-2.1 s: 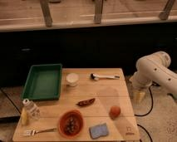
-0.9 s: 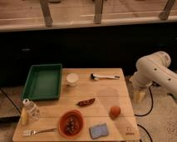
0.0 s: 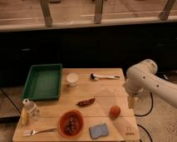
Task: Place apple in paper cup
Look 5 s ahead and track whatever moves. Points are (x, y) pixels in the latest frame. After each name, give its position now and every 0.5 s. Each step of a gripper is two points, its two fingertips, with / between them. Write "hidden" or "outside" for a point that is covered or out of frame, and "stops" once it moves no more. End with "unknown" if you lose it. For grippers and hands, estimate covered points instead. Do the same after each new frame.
robot's right gripper: (130, 109)/(123, 89) (128, 113)/(119, 94) (126, 116)/(116, 97) (125, 118)/(114, 100) (124, 119)/(113, 101) (124, 120)/(111, 103) (123, 122)/(110, 105) (123, 123)/(110, 106) (123, 124)/(109, 107) (122, 124)/(109, 109) (121, 124)/(109, 110)

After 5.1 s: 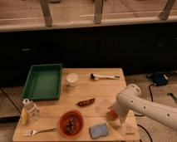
red apple: (114, 114) (115, 113) (116, 113) (118, 112) stops
robot's right gripper: (121, 124)/(109, 110) (120, 123)/(109, 112) (118, 121)/(110, 114) (115, 116)/(113, 114) (112, 111)/(110, 109) (113, 112)/(110, 109) (115, 115)/(108, 108) (112, 112)/(110, 109) (113, 113)/(109, 109) (112, 114)/(108, 109) (111, 112)/(108, 109)

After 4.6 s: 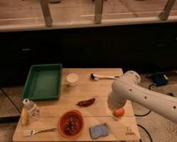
robot's right gripper: (112, 113)/(108, 109) (111, 112)/(108, 109) (112, 114)/(106, 107) (112, 114)/(106, 108) (110, 113)/(106, 109) (110, 113)/(107, 109) (109, 113)/(106, 109) (116, 117)/(107, 104) (122, 120)/(109, 102) (124, 121)/(111, 104) (124, 120)/(114, 107)

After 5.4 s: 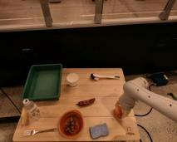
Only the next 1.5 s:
red apple: (119, 112) (120, 111) (120, 109) (118, 105)
robot's right gripper: (121, 116)/(118, 111) (121, 114)/(120, 113) (120, 110)/(119, 109) (116, 106)/(115, 105)

